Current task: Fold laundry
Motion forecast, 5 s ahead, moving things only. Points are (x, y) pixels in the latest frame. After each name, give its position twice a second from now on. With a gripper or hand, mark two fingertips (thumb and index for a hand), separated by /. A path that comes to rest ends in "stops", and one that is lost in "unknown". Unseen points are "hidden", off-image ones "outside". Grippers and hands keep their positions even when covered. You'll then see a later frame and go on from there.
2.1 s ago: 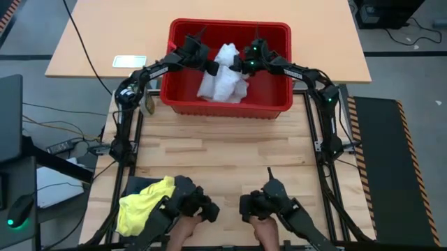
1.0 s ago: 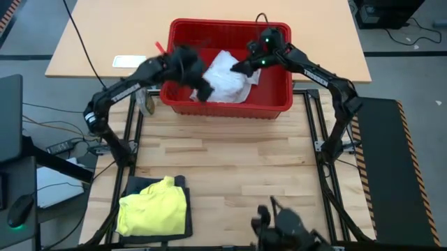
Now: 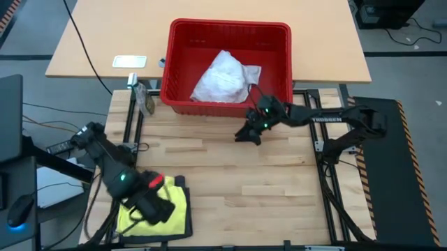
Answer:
folded yellow shirt: (153, 210) (153, 211) (198, 193) (206, 188) (210, 185) (218, 184) (220, 183) (224, 175) (228, 146) (227, 107) (226, 68)
folded dark navy shirt: (156, 209) (156, 211) (196, 193) (204, 188) (207, 185) (215, 183) (219, 183) (221, 176) (218, 146) (221, 108) (224, 69)
robot's left gripper: (150, 203)/(159, 208) (152, 210)/(159, 214) (192, 193)/(198, 196) (189, 180)/(198, 185) (171, 183)/(187, 190) (190, 186)/(202, 189) (202, 182)/(206, 184) (212, 176)/(214, 177) (213, 142)/(215, 144) (209, 75)/(212, 76) (213, 66)/(215, 67)
robot's right gripper: (235, 140)/(235, 136) (233, 149)/(233, 145) (242, 153)/(242, 149) (246, 163)/(248, 155) (238, 171)/(243, 162) (229, 175)/(236, 169) (229, 176)/(231, 174) (227, 170)/(227, 170) (232, 137)/(232, 137) (237, 72)/(237, 72) (236, 66)/(237, 66)

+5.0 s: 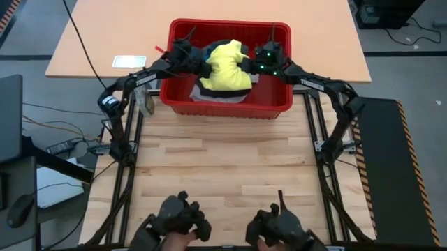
robot's left gripper: (213, 66)/(215, 67) (204, 66)/(211, 69) (189, 54)/(197, 61) (214, 87)/(221, 101) (193, 116)/(196, 124) (188, 130)/(189, 137) (173, 134)/(173, 137) (170, 136)/(170, 136) (173, 139)/(173, 139) (176, 148)/(176, 148) (176, 150)/(176, 150)
robot's right gripper: (236, 66)/(237, 66) (241, 68)/(247, 70) (257, 60)/(263, 57) (258, 98)/(258, 97) (265, 115)/(265, 115) (265, 131)/(265, 131) (277, 131)/(277, 131) (280, 132)/(280, 132) (277, 134)/(277, 134) (275, 138)/(275, 138) (274, 146)/(274, 145)

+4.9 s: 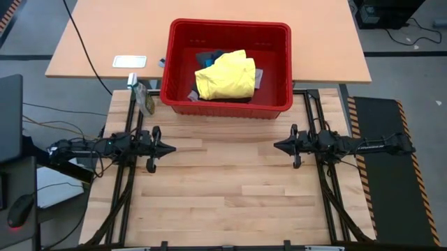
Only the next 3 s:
hand on the left: outside outside outside outside (1, 229)/(16, 216) (1, 216)/(18, 202) (1, 213)/(18, 198)

